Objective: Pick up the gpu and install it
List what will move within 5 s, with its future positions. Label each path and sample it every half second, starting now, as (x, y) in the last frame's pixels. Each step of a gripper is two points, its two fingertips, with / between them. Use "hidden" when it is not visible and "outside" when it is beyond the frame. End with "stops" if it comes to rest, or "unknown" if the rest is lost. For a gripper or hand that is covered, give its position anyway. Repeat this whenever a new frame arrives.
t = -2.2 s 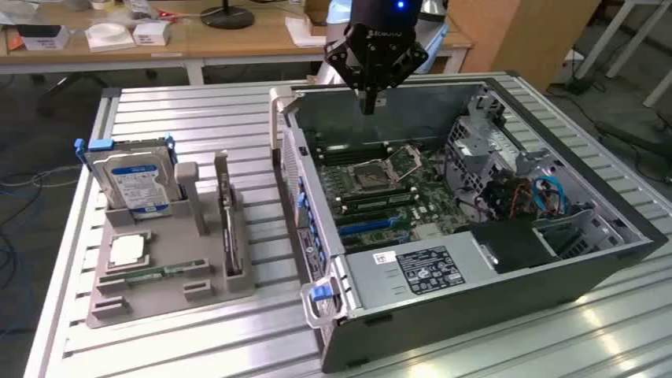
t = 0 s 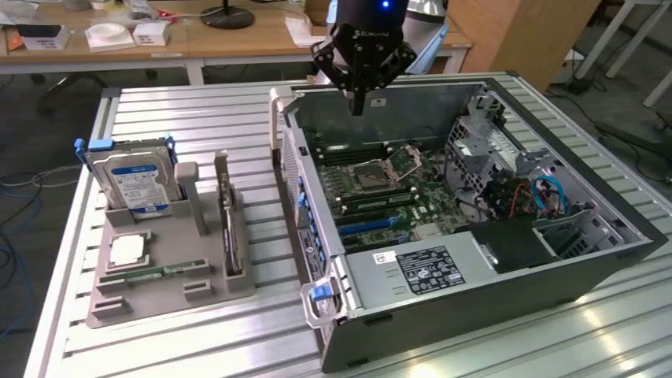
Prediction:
gripper: (353, 114)/(353, 114) (349, 115)/(349, 115) (345, 115)/(345, 115) (340, 116)/(339, 116) (334, 116)/(334, 116) (329, 117)/(329, 117) (323, 117)/(323, 117) (318, 118)/(318, 118) (312, 118)/(312, 118) (307, 119)/(307, 119) (302, 119)/(302, 119)

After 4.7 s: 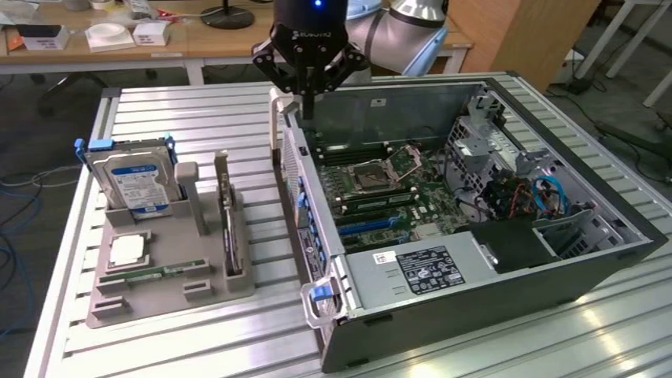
gripper: (305, 119)/(305, 119) (300, 119)/(300, 119) (294, 120)/(294, 120) (288, 121)/(288, 121) (281, 121)/(281, 121) (274, 122)/(274, 122) (269, 122)/(268, 122) (262, 123)/(262, 123) (256, 124)/(256, 124) (249, 124)/(249, 124) (243, 125)/(243, 125)

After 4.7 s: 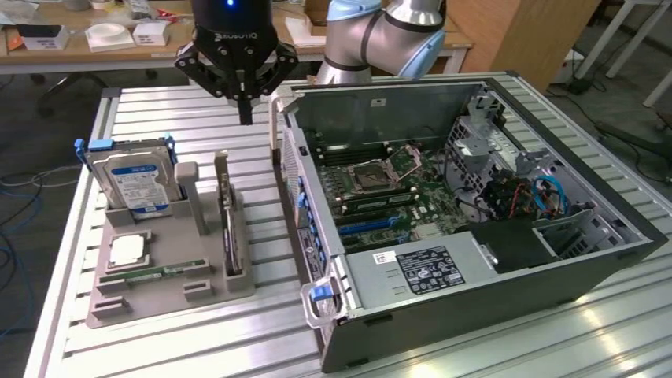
gripper: (247, 125)/(247, 125) (240, 125)/(240, 125) (233, 126)/(233, 126) (227, 127)/(227, 127) (221, 127)/(221, 127) (215, 128)/(215, 128) (206, 129)/(206, 129) (206, 129)/(206, 129) (206, 129)/(206, 129) (208, 129)/(204, 129) (216, 128)/(196, 129)

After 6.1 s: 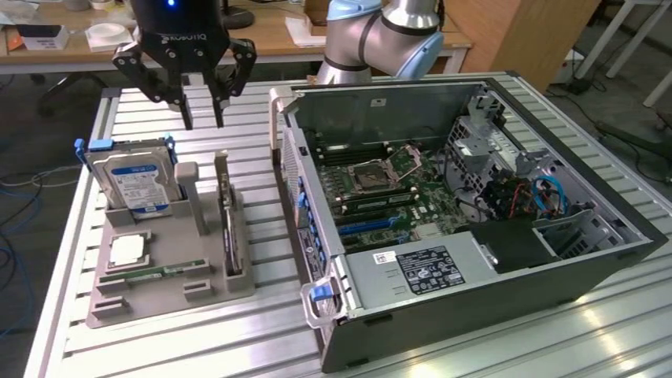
gripper: (219, 127)/(191, 130) (219, 127)/(191, 130) (219, 129)/(191, 131) (219, 130)/(192, 133) (219, 132)/(192, 135) (220, 135)/(192, 138) (220, 138)/(193, 141) (221, 140)/(193, 143) (221, 143)/(193, 146) stops

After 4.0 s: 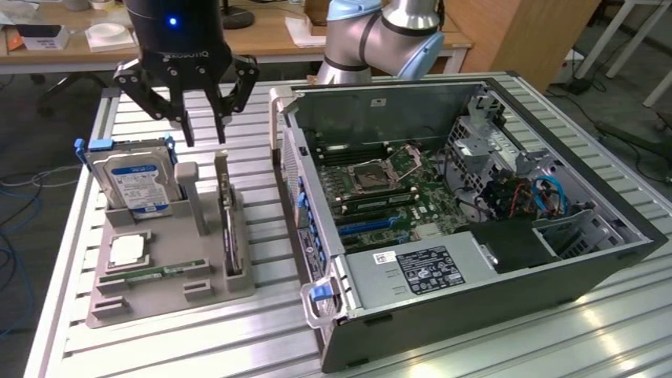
gripper: (221, 143)/(193, 146) (221, 146)/(193, 149) (222, 148)/(194, 151) (222, 150)/(194, 153) (222, 153)/(195, 156) (223, 155)/(195, 158) (223, 158)/(196, 161) (223, 161)/(196, 164) (224, 163)/(197, 167) (224, 167)/(197, 170) (225, 169)/(198, 173)

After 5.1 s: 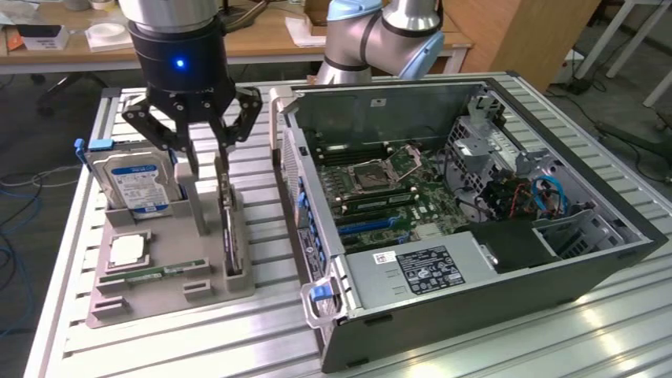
gripper: (225, 170)/(198, 173) (225, 172)/(198, 176) (226, 175)/(199, 178) (226, 177)/(199, 180) (227, 178)/(200, 182) (229, 179)/(202, 183) (229, 181)/(203, 184) (230, 182)/(203, 186) (230, 184)/(204, 188) stops

